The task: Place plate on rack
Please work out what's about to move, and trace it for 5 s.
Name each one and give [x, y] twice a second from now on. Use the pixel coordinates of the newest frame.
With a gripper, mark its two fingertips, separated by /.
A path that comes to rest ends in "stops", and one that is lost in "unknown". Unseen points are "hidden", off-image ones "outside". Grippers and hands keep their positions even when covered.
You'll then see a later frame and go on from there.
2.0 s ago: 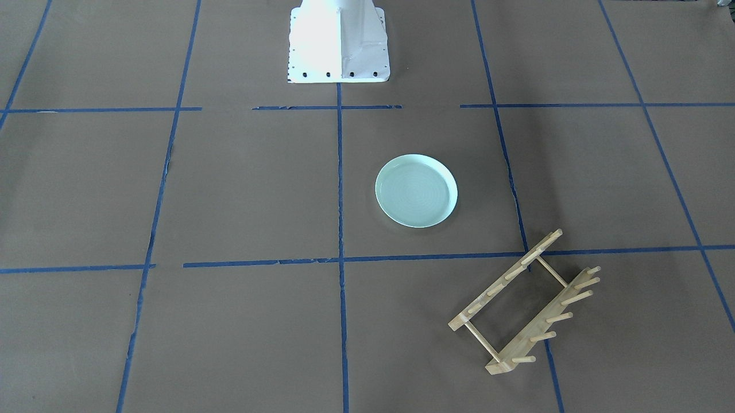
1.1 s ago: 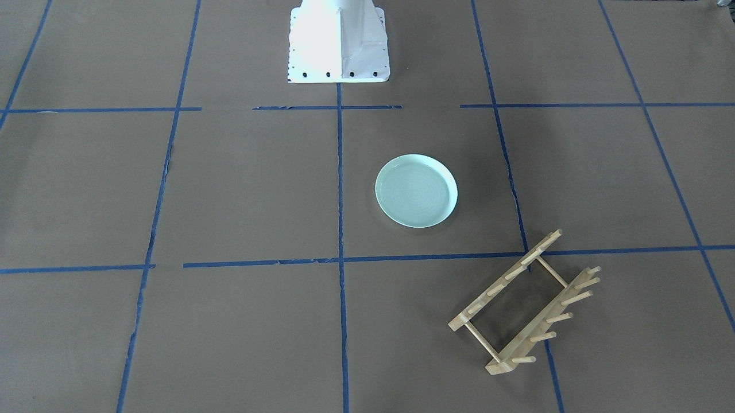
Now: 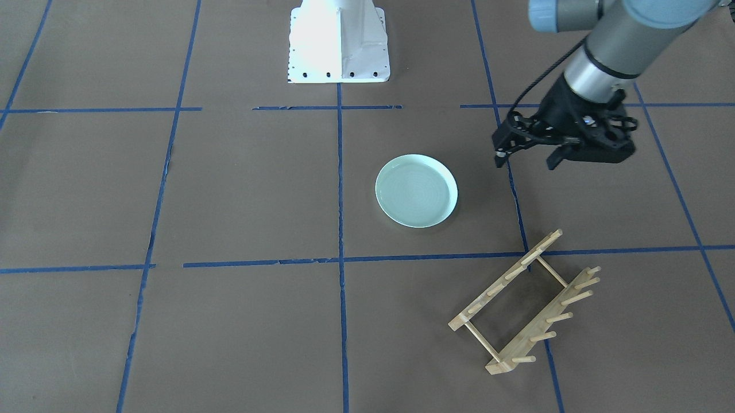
pale green plate: [416, 190] [416, 190] [416, 190] [416, 190] [416, 190] [416, 190] [415, 179] [455, 157] [502, 139] [515, 153] [514, 179]
robot's left gripper: [550, 166]/[502, 163] [451, 166]/[405, 169] [403, 183]/[364, 188] [400, 193]/[363, 198] [398, 193]/[364, 197] [385, 196]/[374, 197] [378, 186]/[376, 186] [403, 143]/[402, 144] [463, 121]/[462, 121] [490, 127]/[488, 126] [506, 153]/[506, 152]

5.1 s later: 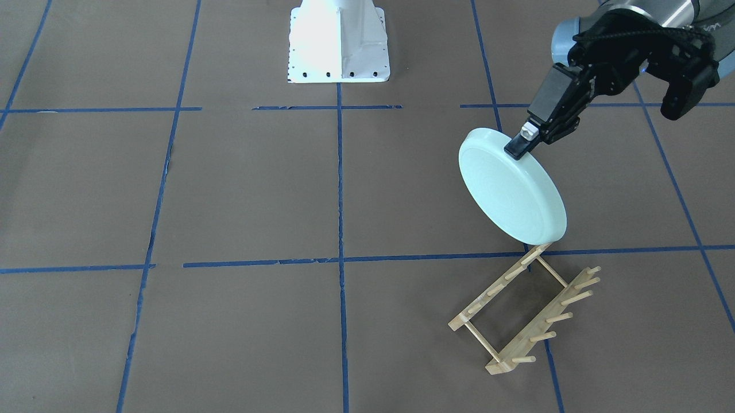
pale green plate: [512, 187] [535, 237] [555, 285] [559, 310] [552, 313] [546, 317] [539, 318] [531, 317] [523, 319] [517, 324] [517, 324]
robot's left gripper: [517, 167]/[517, 167] [557, 228]/[557, 227] [566, 271]/[566, 271] [564, 288]/[564, 288] [560, 297]/[560, 296] [545, 301]/[545, 301] [537, 303]/[537, 302] [525, 301]/[525, 301] [527, 305]/[525, 304] [538, 303]/[531, 297] [563, 289]/[549, 276]

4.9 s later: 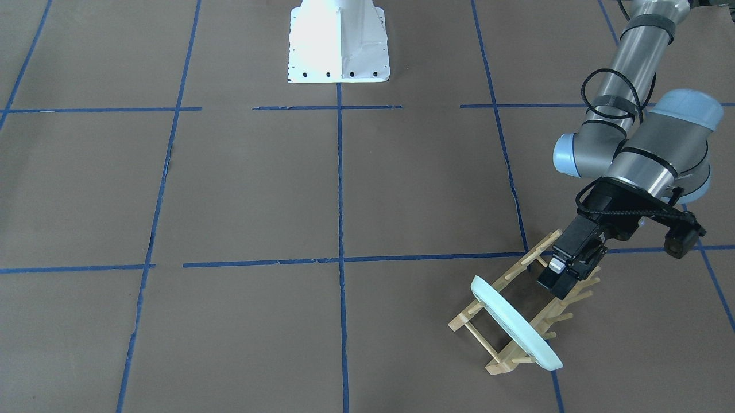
robot's left gripper: [555, 297]/[542, 287] [598, 259]/[575, 244] [675, 223]/[636, 208] [734, 205]/[682, 195] outside outside outside outside stops

